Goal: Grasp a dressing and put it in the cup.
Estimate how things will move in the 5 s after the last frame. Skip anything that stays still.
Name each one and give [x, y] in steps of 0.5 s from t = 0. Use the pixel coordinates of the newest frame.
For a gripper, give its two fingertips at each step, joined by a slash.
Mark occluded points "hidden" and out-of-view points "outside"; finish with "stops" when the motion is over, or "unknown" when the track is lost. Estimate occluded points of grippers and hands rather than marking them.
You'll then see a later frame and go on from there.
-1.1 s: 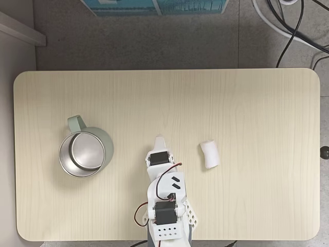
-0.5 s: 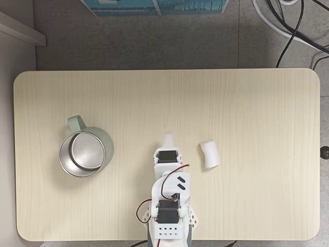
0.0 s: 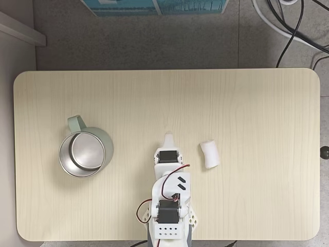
white rolled gauze dressing: [210, 154] [210, 154] [210, 154] [210, 154] [210, 154] [211, 154] [215, 154] [206, 139] [194, 120] [130, 126] [80, 146]
white robot gripper: [169, 132]/[169, 134] [167, 140]/[174, 143] [165, 148]/[179, 152] [176, 153]/[198, 160] [198, 159]/[221, 168] [203, 157]/[222, 166] [207, 154]/[219, 162] [198, 138]/[210, 145] [187, 119]/[199, 125] [123, 125]/[137, 125] [74, 147]/[86, 142]

